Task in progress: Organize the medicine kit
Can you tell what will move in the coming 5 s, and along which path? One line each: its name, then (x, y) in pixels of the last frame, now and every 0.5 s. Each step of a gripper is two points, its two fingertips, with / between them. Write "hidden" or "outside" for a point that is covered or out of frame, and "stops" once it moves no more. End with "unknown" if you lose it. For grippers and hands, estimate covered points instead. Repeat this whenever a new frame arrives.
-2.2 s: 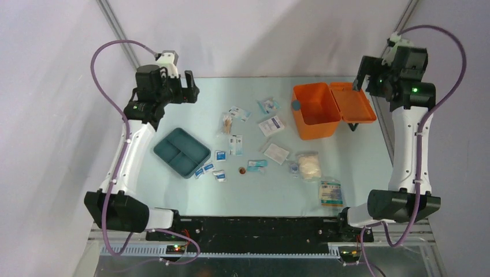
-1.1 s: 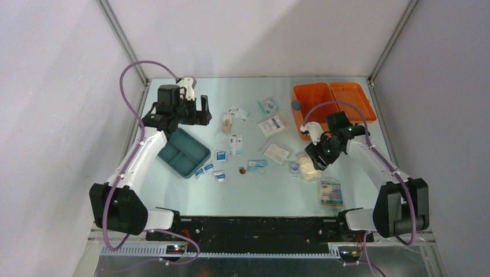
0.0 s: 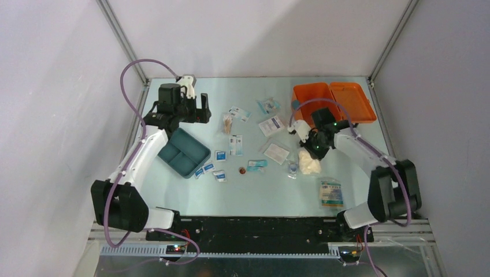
bag of cream gloves: (309, 162) (302, 98) (311, 83) (311, 91) (309, 102) (309, 107) stops
robot's left gripper: (190, 112)/(210, 113) (195, 101)/(215, 103) (191, 100)/(212, 104) (187, 101)/(208, 107) (188, 100)/(209, 108) (188, 100)/(208, 108) (188, 100)/(209, 108) (196, 100)/(217, 106) (197, 102)/(218, 108) (194, 106)/(214, 113) (194, 106)/(214, 113)
robot's right gripper: (313, 157)/(313, 157) (312, 94)/(312, 94) (324, 76)/(324, 76) (318, 93)/(318, 93) (315, 102)/(315, 102) (313, 105)/(315, 106) (309, 94)/(316, 96) (312, 154)/(318, 147) (323, 186)/(323, 174) (326, 186)/(325, 175) (327, 188)/(326, 180)

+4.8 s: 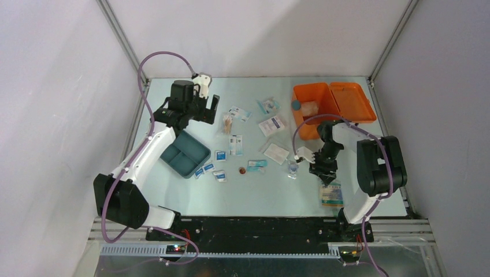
bag of colourful adhesive bandages: (331, 193) (333, 194) (304, 138) (308, 124) (311, 112) (314, 104) (312, 107) (312, 107) hidden hidden (312, 107)
robot's left gripper: (194, 106)/(214, 113) (194, 106)/(215, 113) (196, 108)/(216, 115) (197, 104)/(217, 111) (196, 101)/(216, 108) (194, 99)/(214, 107) (194, 99)/(214, 107) (194, 109)/(214, 118) (199, 112)/(218, 121) stops
robot's right gripper: (326, 185)/(325, 176) (327, 188)/(327, 188) (305, 128)/(305, 128) (319, 82)/(319, 82) (322, 89)/(322, 89) (320, 96)/(320, 96) (317, 97)/(323, 96) (301, 87)/(312, 83) (271, 126)/(271, 118) (276, 136)/(274, 128) (275, 127)/(275, 126)

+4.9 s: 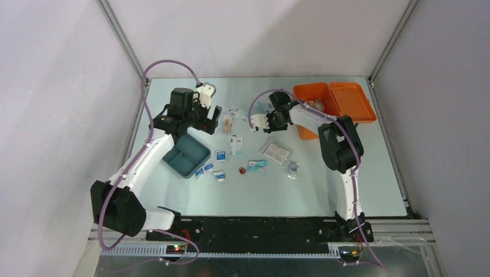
white packet with blue print: (270, 125) (266, 110) (295, 93) (307, 101) (311, 109) (315, 114) (314, 119) stops
robot's right gripper: (276, 129)/(275, 126) (270, 114)/(270, 114) (295, 90)/(295, 90) (314, 106)/(314, 106) (315, 109)/(315, 109) (315, 114)/(315, 114) (316, 118)/(316, 118) (316, 120)/(316, 120) (318, 121)/(318, 116) (309, 110)/(311, 103) (275, 136)/(277, 131)

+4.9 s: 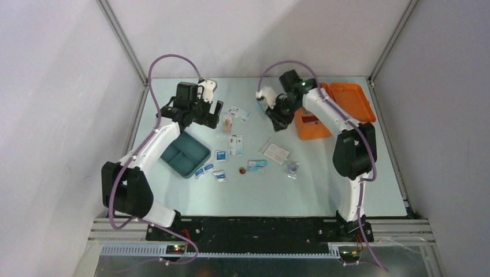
clear bag with white gauze pad: (276, 152) (276, 152) (276, 152) (276, 152) (276, 152) (276, 152) (276, 152) (276, 152) (282, 131) (295, 94) (312, 105)
robot's right gripper: (275, 131)/(278, 126) (284, 153)/(287, 148) (285, 155)/(287, 151) (285, 149)/(285, 149) (285, 107)/(286, 103) (278, 145)/(284, 136) (286, 159)/(293, 149) (290, 153)/(291, 153) (283, 139)/(283, 139) (299, 91)/(299, 91) (316, 98)/(316, 98)

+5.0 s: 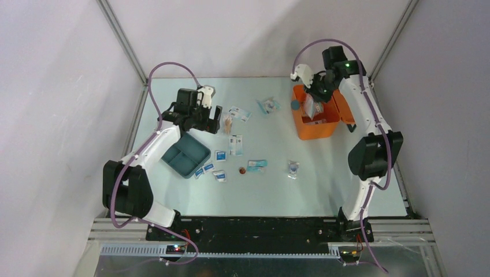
clear bag with white gauze pad: (312, 106) (312, 117) (312, 116) (312, 116) (312, 116) hidden hidden (312, 116) stops
bag of cotton swabs: (227, 124) (227, 124) (227, 124) (227, 124) (227, 124) (227, 124) (227, 124) (227, 123) (228, 99) (238, 82) (242, 82)
robot's left gripper: (200, 120)/(219, 126) (200, 120)/(219, 126) (200, 120)/(219, 126) (200, 119)/(219, 125) (195, 118)/(214, 125) (199, 119)/(216, 122) (215, 121)/(226, 121) (226, 124)/(226, 124) (227, 100)/(227, 100) (236, 83)/(236, 83) (240, 83)/(240, 83)
robot's right gripper: (315, 101)/(315, 101) (315, 120)/(315, 120) (325, 109)/(325, 105) (318, 104)/(322, 96) (292, 104)/(299, 98) (265, 132)/(271, 124) (269, 129)/(276, 122) (281, 117)/(289, 110) (262, 102)/(273, 94) (241, 87)/(248, 83) (238, 82)/(240, 81)

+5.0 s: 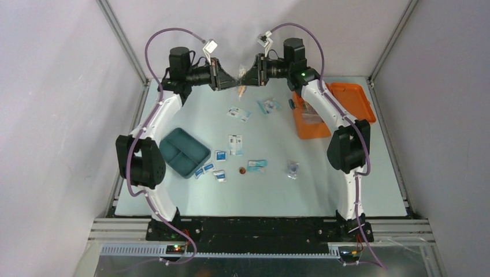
bag of cotton swabs: (242, 82) (265, 90) (305, 100) hidden hidden (309, 105) (309, 105) (309, 105) hidden (309, 105) (309, 105)
small bag with tape roll: (292, 169) (292, 169) (292, 169) (292, 169) (292, 169) (292, 169) (292, 169) (291, 169) (283, 138) (301, 103) (319, 102)
robot's left gripper: (240, 83)/(240, 83) (233, 90)/(238, 91) (230, 93)/(235, 95) (229, 94)/(234, 96) (226, 96)/(231, 98) (225, 96)/(231, 98) (224, 104)/(230, 105) (221, 108)/(227, 109) (217, 107)/(224, 108) (220, 98)/(226, 98) (219, 95)/(226, 96)
robot's right gripper: (239, 82)/(240, 82) (258, 84)/(259, 83) (307, 98)/(308, 97) (319, 113)/(320, 111) (311, 111)/(315, 104) (305, 167)/(303, 157) (299, 172)/(292, 161) (291, 173)/(286, 167) (282, 148)/(282, 147) (298, 90)/(298, 90) (315, 98)/(315, 98)

